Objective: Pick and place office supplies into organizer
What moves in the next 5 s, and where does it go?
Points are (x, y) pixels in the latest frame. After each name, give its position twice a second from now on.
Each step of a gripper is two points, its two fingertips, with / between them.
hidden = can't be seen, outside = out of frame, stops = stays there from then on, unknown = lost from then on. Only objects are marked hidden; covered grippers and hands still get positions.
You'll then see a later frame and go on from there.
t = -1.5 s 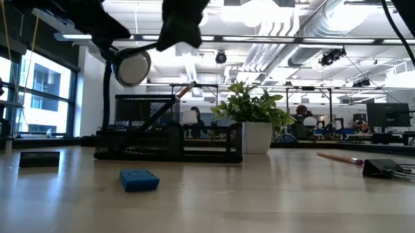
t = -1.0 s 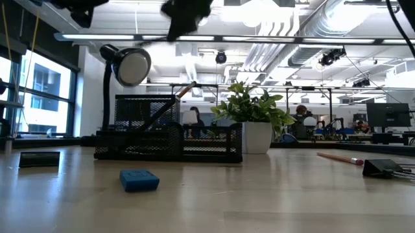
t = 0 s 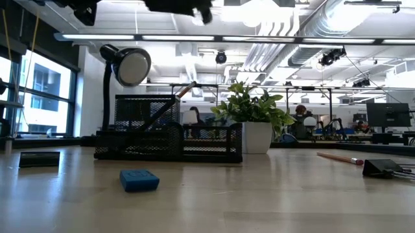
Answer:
black pen: hidden hidden hidden (162, 18) (159, 23) (156, 27) (154, 33) (153, 40) (152, 47) (153, 66) (154, 93)
robot's left gripper: outside outside outside outside outside outside outside (145, 1)/(145, 1) outside stops
robot's right gripper: (147, 5)/(148, 7) (174, 1)/(175, 3) (169, 9)/(170, 11) (167, 24)/(168, 25) (165, 13)/(166, 15) (165, 26)/(166, 28) (141, 42)/(143, 43) (142, 54)/(144, 55) (142, 59)/(143, 60) (142, 64)/(146, 67) (138, 56)/(144, 61)

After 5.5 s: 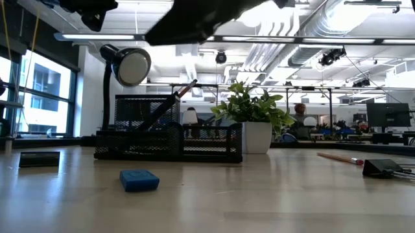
robot's right gripper: (147, 41)/(149, 44) (255, 59)/(256, 63) (343, 110)/(342, 108) outside outside outside outside outside outside outside outside

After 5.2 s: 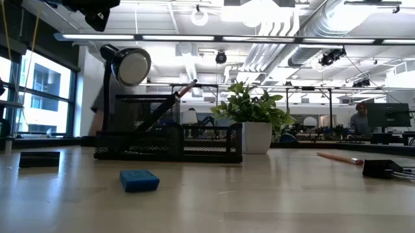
yellow-handled scissors: hidden hidden (344, 53) (294, 54) (212, 54) (189, 51) (186, 63) (184, 76) (184, 74) (182, 70) (181, 66)
orange pencil: (339, 158) (313, 153) stops
robot's left gripper: outside outside outside outside outside outside outside (133, 40)/(132, 38) (153, 50)/(153, 46) (160, 66)/(162, 50) (163, 81)/(164, 71)
robot's right gripper: outside outside (401, 56)/(400, 56) (285, 59)/(284, 59) (216, 59)/(215, 58) (214, 54)/(213, 53) (213, 64)/(213, 64) (212, 76)/(211, 75) (211, 74)/(211, 74) (209, 72)/(208, 71) (202, 69)/(201, 69)

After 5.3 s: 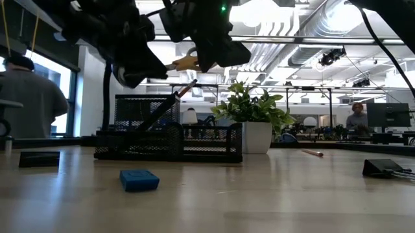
yellow-handled scissors: (180, 64) (182, 63) (183, 62) (185, 61) (175, 29) (168, 13) (166, 9) (165, 12) (170, 20) (170, 56) (178, 57)
robot's left gripper: (166, 68)/(166, 63) (163, 66)/(163, 66) (168, 60)/(168, 60) (169, 63)/(169, 63) (161, 40)/(161, 40) (158, 17)/(158, 17) (157, 11)/(157, 11) (155, 12)/(155, 12) (137, 22)/(124, 6) outside outside
robot's right gripper: (204, 72)/(204, 71) (205, 75)/(204, 74) (211, 71)/(209, 66) (209, 61)/(206, 52) outside outside outside outside outside (204, 39)/(204, 40) (206, 30)/(206, 31)

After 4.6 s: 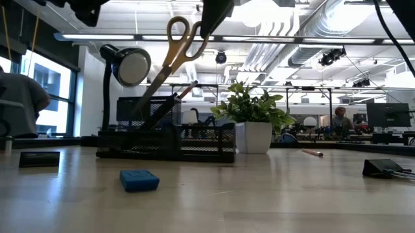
yellow-handled scissors: (170, 65) (180, 56) (181, 60) (179, 77) (168, 105) stops
black mesh desk organizer: (166, 133) (171, 134) stops
robot's left gripper: outside outside outside outside (122, 14)/(112, 2) (123, 15)/(113, 3) (123, 18)/(114, 6) (122, 20)/(113, 9) (118, 62)/(110, 54) (155, 75)/(156, 72) (174, 68)/(175, 66)
robot's right gripper: (203, 37)/(204, 38) (208, 32)/(209, 32) (209, 20)/(210, 21) (206, 51)/(206, 51) (194, 43)/(196, 47) (223, 88)/(227, 87) (211, 108)/(214, 106) (199, 126)/(202, 126) (200, 59)/(201, 60) (270, 63)/(272, 64) (277, 73)/(281, 73)

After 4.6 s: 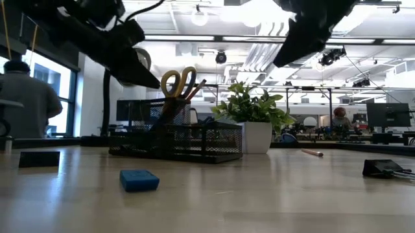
black pen: (164, 117) (163, 117) (161, 117) (160, 116) (150, 116) (143, 115) stops
yellow-handled scissors: (170, 104) (169, 103) (169, 103) (168, 102) (161, 99) (156, 97) stops
black mesh desk organizer: (174, 134) (173, 134) (172, 134) (171, 134) (164, 132) (158, 131) stops
orange pencil: (313, 153) (313, 153) (313, 153) (313, 153) (313, 153) (313, 153) (313, 153) (312, 153) (311, 152) (314, 152) (327, 148)
robot's left gripper: (159, 79)/(158, 76) (173, 77)/(175, 75) (176, 97)/(177, 94) (164, 107)/(163, 103) (149, 111)/(148, 102) (138, 112)/(134, 101) (145, 106)/(142, 98) (170, 59)/(170, 52) (175, 51)/(173, 45) (175, 49)/(173, 43) (173, 51)/(170, 46)
robot's right gripper: (274, 66)/(275, 67) (282, 80)/(286, 80) (297, 117)/(301, 116) (293, 113)/(297, 112) (290, 122)/(294, 122) (295, 125)/(299, 125) (299, 129)/(303, 129) (310, 148)/(316, 148) (306, 154)/(313, 155) (313, 156)/(314, 156) (332, 140)/(333, 141)

